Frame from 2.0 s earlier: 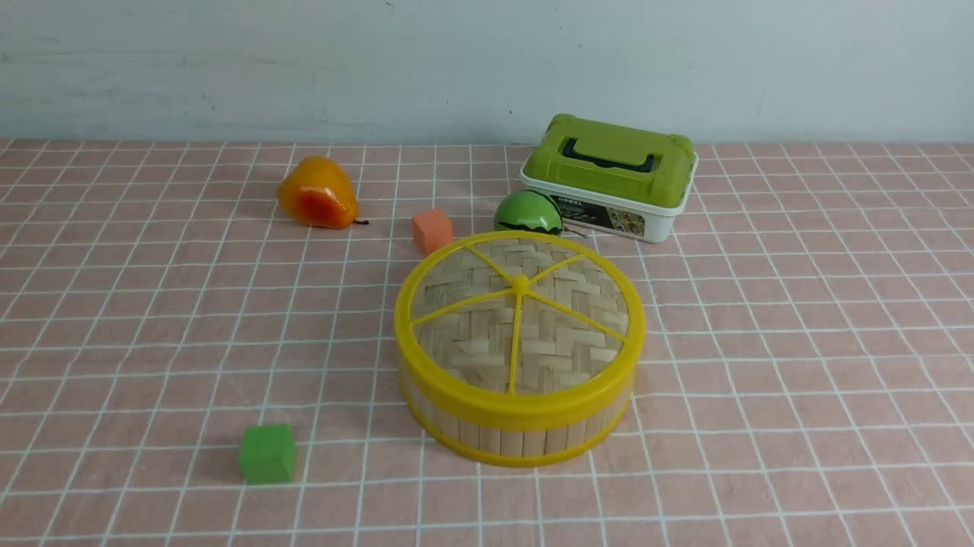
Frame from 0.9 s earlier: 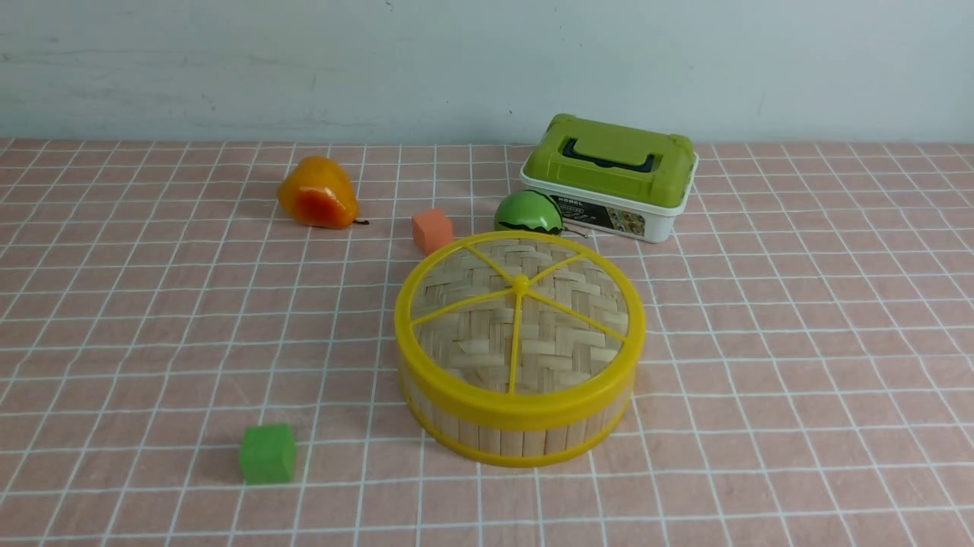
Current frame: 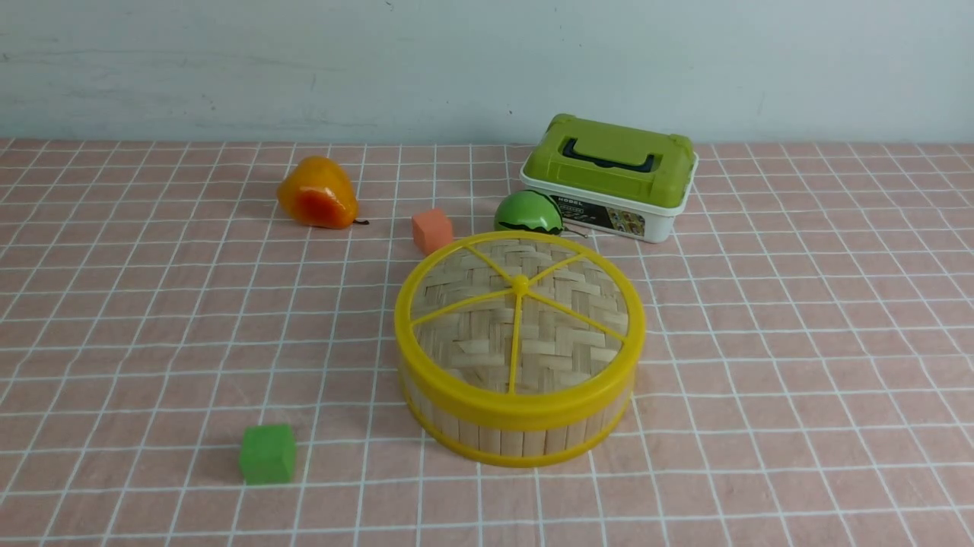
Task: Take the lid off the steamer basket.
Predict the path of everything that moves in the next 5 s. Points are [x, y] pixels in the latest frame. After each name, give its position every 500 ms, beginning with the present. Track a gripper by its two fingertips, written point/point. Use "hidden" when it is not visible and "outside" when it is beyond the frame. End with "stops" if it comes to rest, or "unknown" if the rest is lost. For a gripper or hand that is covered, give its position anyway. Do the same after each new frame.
yellow-rimmed woven steamer lid: [521, 324] [521, 324] [521, 324] [521, 324] [521, 324] [521, 324] [521, 324] [651, 137] [840, 305] [788, 352] [776, 368]
robot's right gripper: outside outside outside [866, 208]/[868, 207] [574, 210]/[592, 199] [507, 296]/[558, 271] [513, 286]/[522, 281] [648, 90]/[659, 85] [839, 255]/[851, 253] [783, 317]/[793, 316] [778, 327]/[803, 324]

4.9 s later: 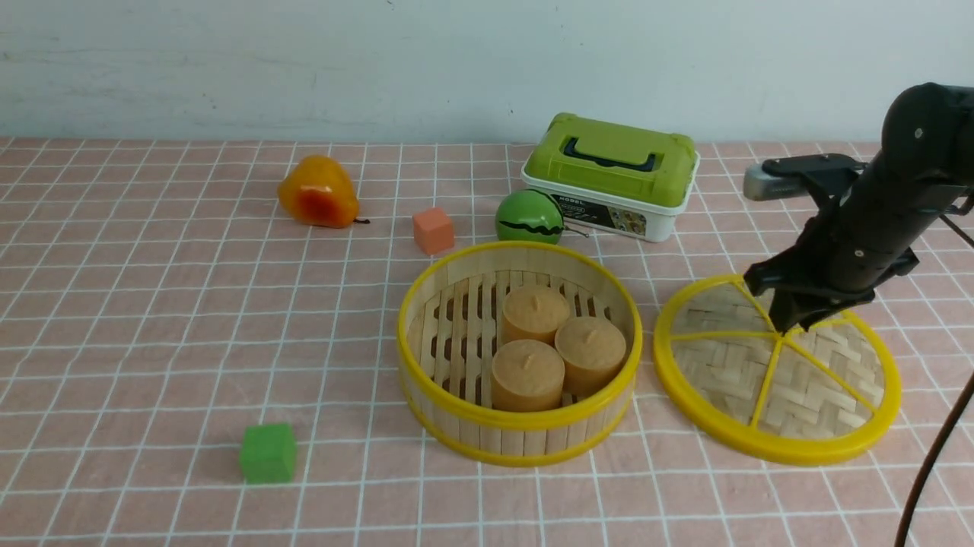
robot's right gripper: [775, 322]/[795, 319] [846, 209]/[879, 204] outside outside outside outside outside outside stops

